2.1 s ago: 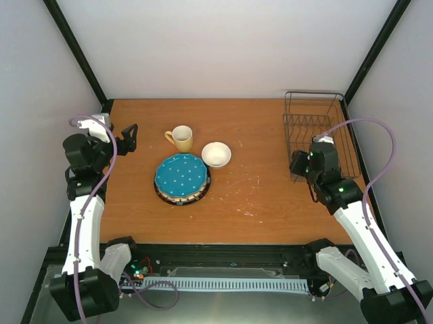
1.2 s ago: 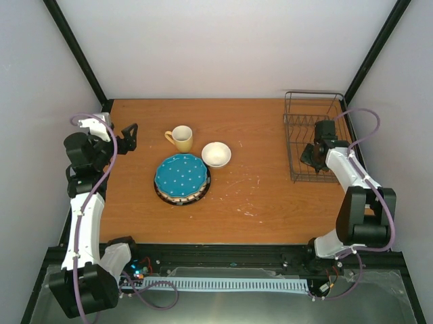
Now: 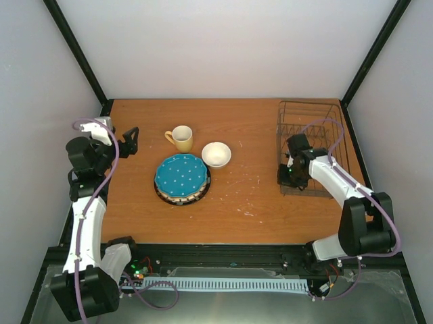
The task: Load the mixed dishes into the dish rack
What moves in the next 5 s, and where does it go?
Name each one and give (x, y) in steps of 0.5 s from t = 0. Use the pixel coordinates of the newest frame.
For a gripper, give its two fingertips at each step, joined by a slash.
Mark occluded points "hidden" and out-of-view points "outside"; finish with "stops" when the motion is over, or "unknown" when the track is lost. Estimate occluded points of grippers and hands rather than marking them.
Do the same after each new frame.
wire dish rack: (313, 149) (305, 163) (305, 163) (301, 162) (296, 161) (293, 160) stops
robot's right gripper: (283, 184)/(283, 184) (278, 201)/(279, 201) (278, 175)/(278, 175) (272, 166)/(272, 166) (264, 163)/(264, 163) (262, 158)/(263, 158) (261, 140)/(280, 136) (228, 157)/(240, 151) (223, 145)/(235, 142) (224, 155)/(235, 153) (228, 157)/(229, 157)

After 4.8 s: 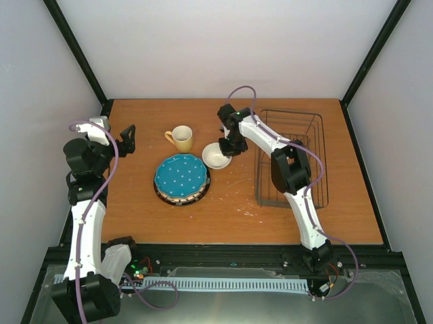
cream ceramic bowl: (216, 156) (221, 136) (228, 129) (226, 143) (221, 147) (215, 150) (207, 161) (207, 158) (207, 155) (205, 159) (206, 160)
robot's left gripper: (110, 126)/(133, 126) (123, 123)/(143, 128) (163, 127)/(187, 146) (174, 138)/(190, 155) (202, 156)/(206, 172) (212, 163)/(213, 178) (215, 164)/(214, 178) (219, 172)/(218, 175) (221, 171)/(221, 171) (215, 158)/(216, 176) (211, 164)/(212, 180)
robot's right gripper: (228, 157)/(228, 157) (230, 145)/(231, 145) (237, 135)/(238, 136) (238, 152)/(239, 152) (231, 154)/(232, 154) (225, 156)/(226, 157) (219, 168)/(220, 168) (220, 163)/(222, 163) (219, 162)/(221, 162) (216, 167)/(217, 168) (218, 167)/(219, 168)

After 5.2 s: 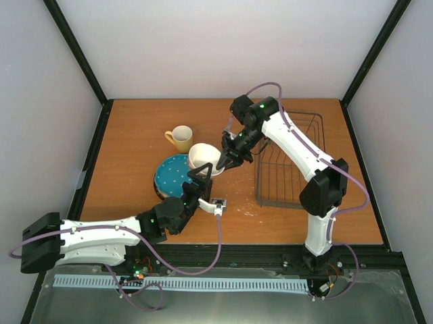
cream ceramic bowl: (206, 161) (206, 162) (205, 163) (206, 164) (208, 164) (203, 165) (202, 162) (208, 151) (216, 140) (222, 139) (225, 138)
robot's left gripper: (211, 164)/(211, 180) (212, 167)/(211, 179) (211, 173)/(210, 177) (211, 175)/(211, 176) (212, 174)/(212, 175) (210, 174)/(210, 176) (211, 174)/(212, 176) (222, 176)/(223, 178) (215, 151)/(215, 153) (219, 150)/(218, 151) (218, 143)/(217, 144)
robot's right gripper: (218, 169)/(219, 170) (218, 174)/(219, 175) (220, 175)/(221, 175) (216, 179)/(216, 179) (214, 171)/(214, 171) (220, 155)/(220, 155) (228, 142)/(228, 142) (256, 114)/(256, 114) (268, 131)/(270, 134) (264, 120)/(258, 126) (253, 129)/(246, 135)

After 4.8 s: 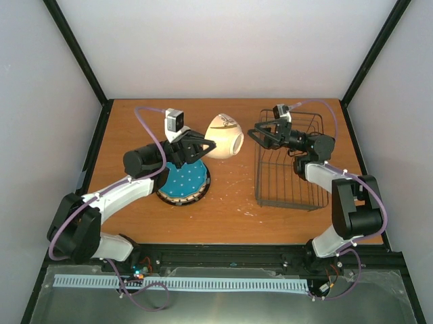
cream ceramic bowl: (224, 137) (226, 139) (230, 139) (225, 131) (219, 152) (221, 163) (218, 169) (215, 171) (212, 170) stops
robot's left gripper: (216, 142)/(215, 143) (220, 142)/(219, 143) (224, 147)/(224, 148) (226, 134)/(226, 136) (226, 174)/(227, 175) (228, 181)/(228, 183) (225, 186)/(225, 188) (222, 193)/(222, 195) (219, 189)/(219, 191) (225, 186)/(225, 188) (225, 186)/(225, 188)
robot's right gripper: (255, 127)/(248, 133) (251, 131)/(244, 137) (263, 133)/(254, 134) (271, 101)/(282, 103) (264, 117)/(275, 120) (235, 148)/(246, 149) (230, 157)/(241, 156) (231, 168)/(242, 166) (232, 174)/(244, 170) (219, 171)/(231, 168) (220, 162)/(233, 158)

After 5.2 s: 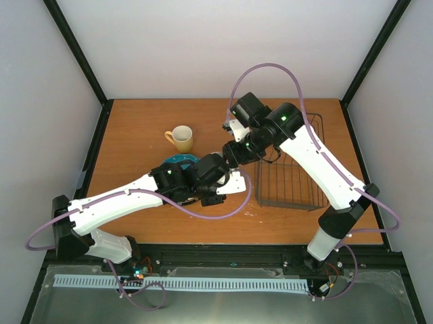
cream ceramic bowl: (214, 167) (214, 167) (216, 165) (222, 156) (223, 142) (221, 151) (219, 154) (216, 159) (214, 168) (213, 171) (215, 171)
robot's left gripper: (225, 186)/(225, 188) (225, 186)/(225, 188) (226, 184)/(226, 186) (219, 161)/(226, 188) (218, 173)/(218, 195) (209, 165)/(214, 172) (214, 169)/(215, 179) (218, 170)/(217, 179) (218, 168)/(217, 178) stops
robot's right gripper: (224, 165)/(237, 161) (226, 167)/(240, 162) (228, 172)/(230, 171) (233, 163)/(235, 162) (230, 151)/(232, 152) (226, 163)/(228, 164) (221, 163)/(223, 164) (221, 170)/(223, 170) (220, 178)/(222, 179) (220, 183)/(223, 184) (223, 183)/(226, 183)

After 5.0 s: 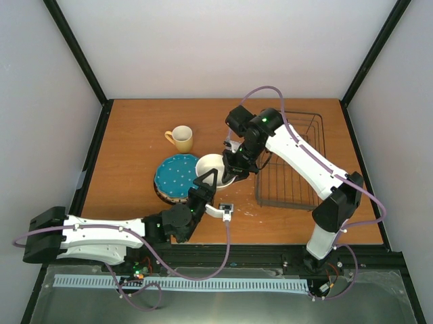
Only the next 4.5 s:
cream ceramic bowl: (215, 171) (213, 172) (215, 176) (234, 173) (262, 157) (277, 159) (283, 175) (280, 184) (282, 187) (283, 189)
robot's left gripper: (215, 169)/(214, 179) (212, 168)/(212, 180) (209, 172)/(210, 186) (236, 169)/(242, 191) (255, 146)/(261, 162) (280, 159)/(280, 161) (283, 176)/(288, 178) (279, 182)/(286, 187) (279, 192)/(287, 197) (277, 192)/(289, 202)
robot's right gripper: (223, 183)/(226, 183) (219, 182)/(225, 184) (218, 168)/(229, 171) (253, 127)/(266, 130) (301, 133)/(313, 140) (318, 134)/(329, 144) (337, 135)/(348, 146) (340, 133)/(352, 145) (336, 131)/(349, 143) (333, 128)/(346, 140)

